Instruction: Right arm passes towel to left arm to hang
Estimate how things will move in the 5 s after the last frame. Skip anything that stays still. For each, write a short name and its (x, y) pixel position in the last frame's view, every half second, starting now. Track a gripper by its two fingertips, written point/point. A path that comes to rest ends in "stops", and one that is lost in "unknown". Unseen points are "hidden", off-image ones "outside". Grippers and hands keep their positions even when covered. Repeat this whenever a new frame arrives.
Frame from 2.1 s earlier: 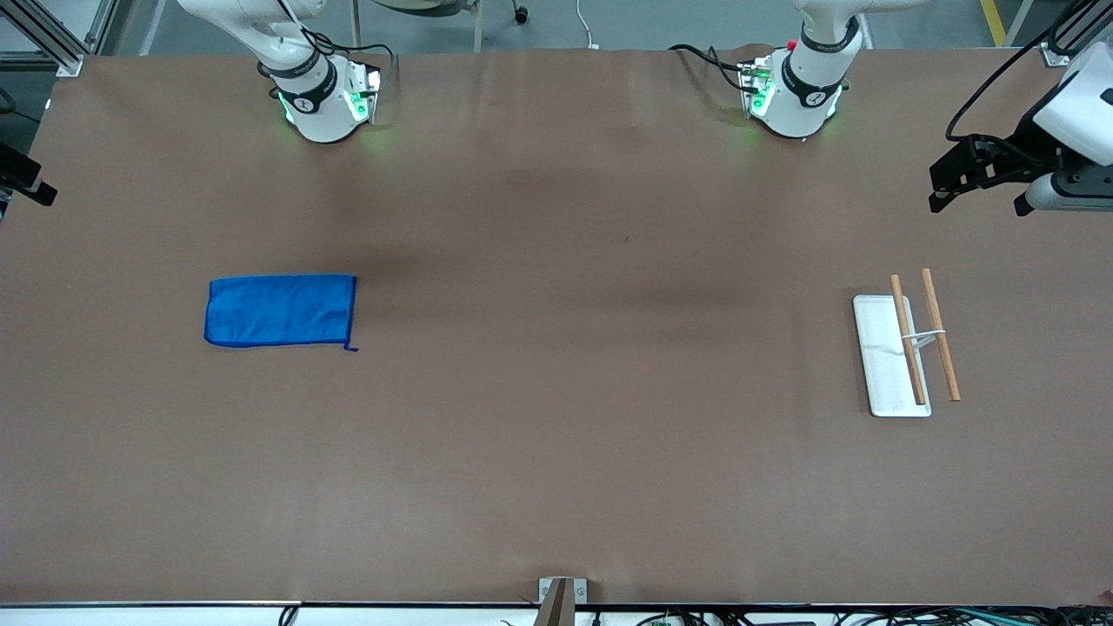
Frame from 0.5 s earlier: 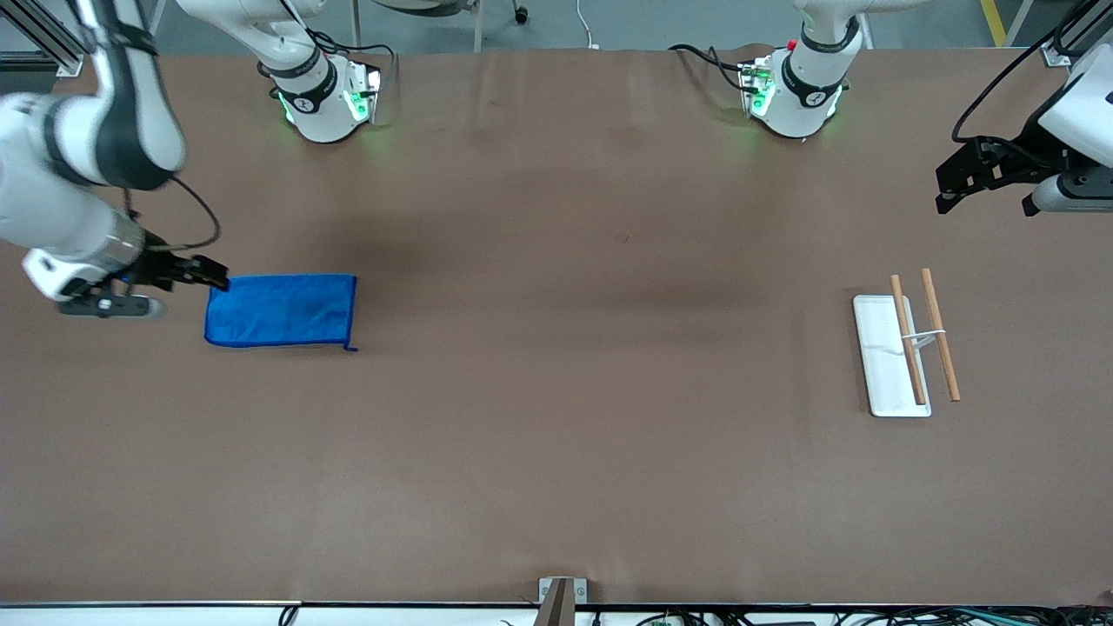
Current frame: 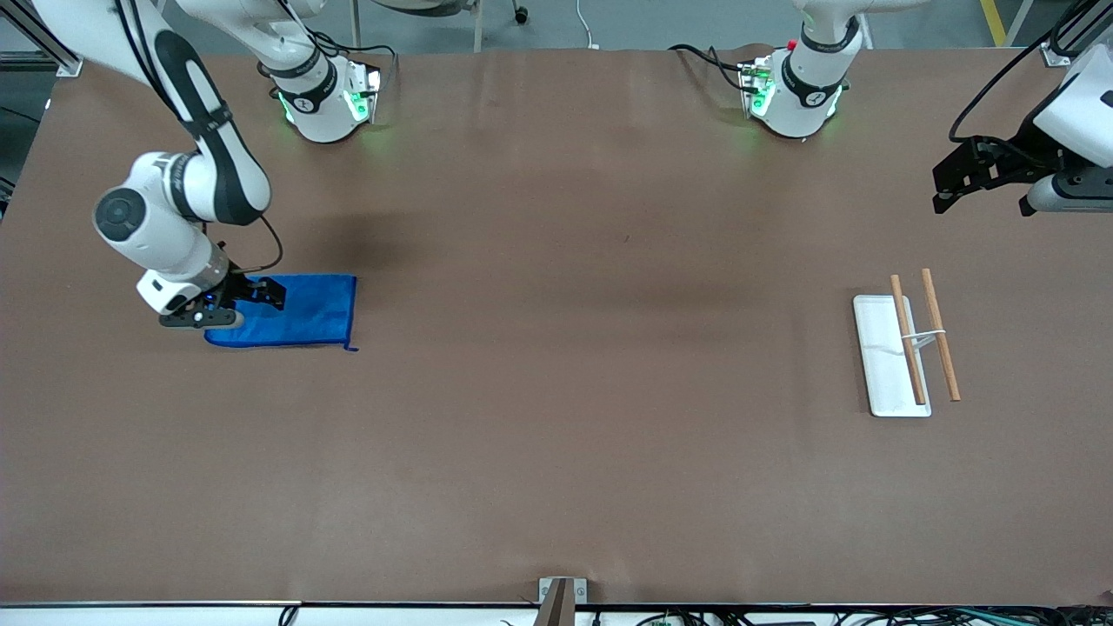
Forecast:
blue towel: (282, 309) (282, 309) (282, 309) (286, 311) (292, 313) (322, 312) (445, 295) (550, 257) (578, 239) (600, 228) (607, 237)
robot's left gripper: (939, 208)/(1018, 211) (939, 209)/(1018, 211) (938, 210)/(1017, 213) (938, 210)/(1017, 213) (939, 211)/(1018, 213) (939, 211)/(1018, 213) (910, 208)/(982, 215) (794, 260)/(834, 273) (735, 275)/(745, 283) (703, 263)/(689, 277) (665, 261)/(641, 272)
robot's right gripper: (231, 307)/(276, 305) (247, 308)/(289, 306) (255, 308)/(288, 307) (269, 305)/(275, 305) (250, 301)/(256, 301) (298, 305)/(304, 304) (433, 285)/(437, 283) (540, 245)/(543, 243) (577, 221)/(579, 218) (592, 220)/(593, 218) (601, 227)/(602, 225)

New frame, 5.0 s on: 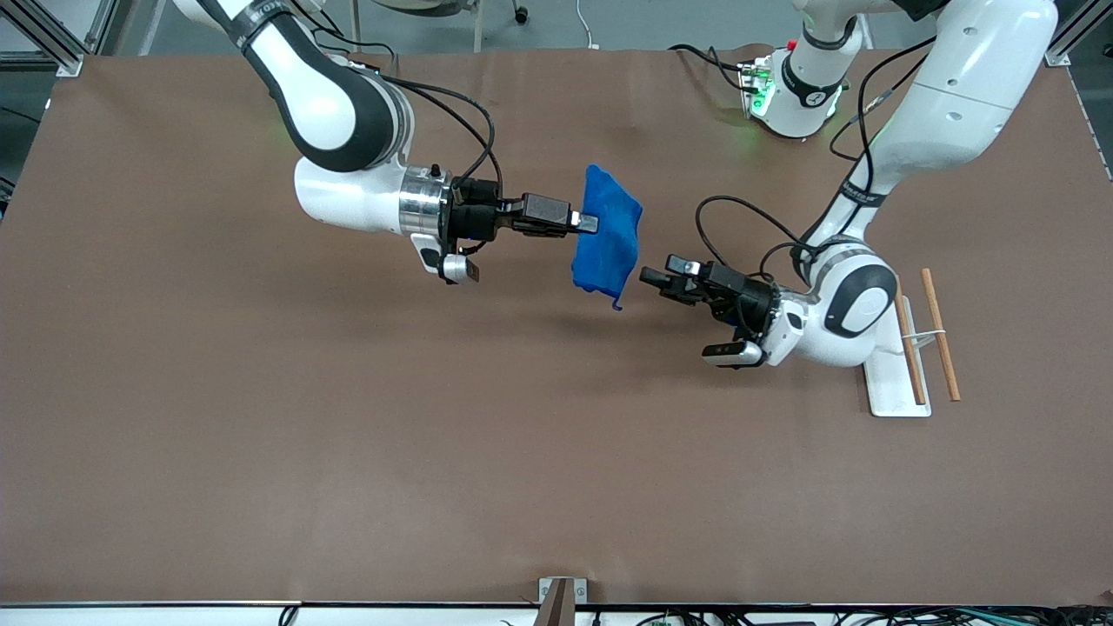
blue towel: (607, 237) (614, 246) (622, 250) (625, 259) (684, 281) (770, 307) (874, 313) (920, 311) (939, 314) (939, 321) (914, 323)
robot's left gripper: (666, 261)/(641, 272) (654, 251)/(627, 262) (651, 260)/(641, 264) (659, 268)/(658, 269) (709, 290)/(708, 290) (828, 309)/(827, 309) (904, 301)/(904, 301) (965, 303)/(966, 303) (1002, 306)/(1003, 306) (1006, 323)/(1007, 322) (1021, 323)/(1040, 318)
robot's right gripper: (601, 227)/(602, 225) (606, 236)/(606, 235) (606, 237)/(607, 235) (606, 237)/(607, 236) (558, 275)/(565, 265) (392, 332)/(413, 314) (240, 343)/(276, 335) (126, 309)/(176, 316) (19, 236)/(82, 249) outside/(20, 207) outside/(42, 218)

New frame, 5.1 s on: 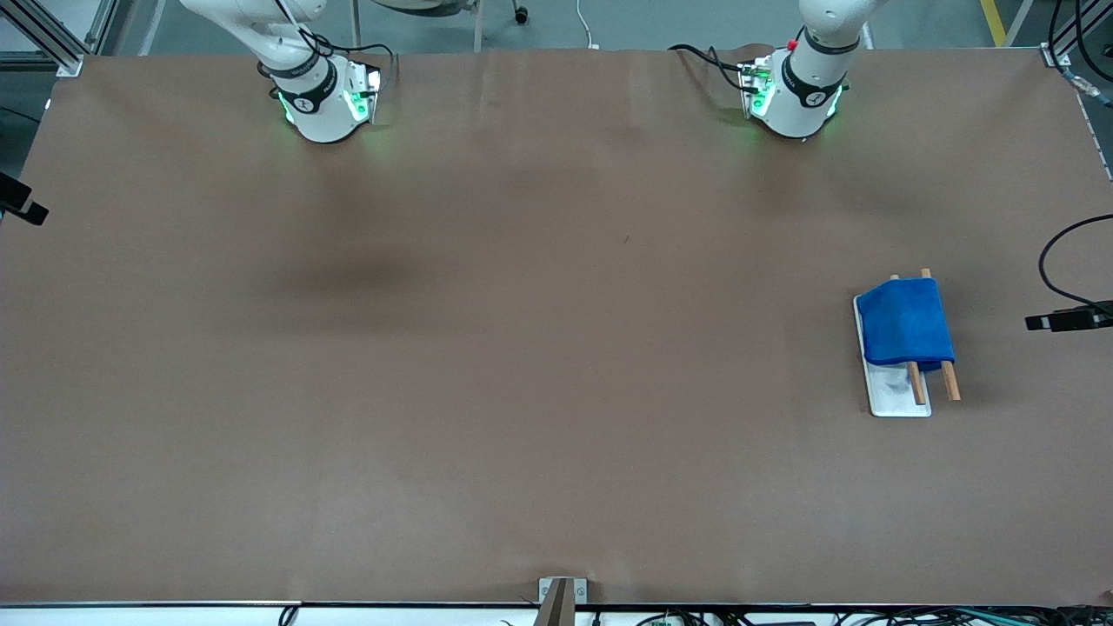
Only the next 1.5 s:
robot's left gripper: (1029, 324)/(1054, 318) (1031, 327)/(1074, 309) (1004, 293)/(1071, 280) (986, 231)/(1069, 221)

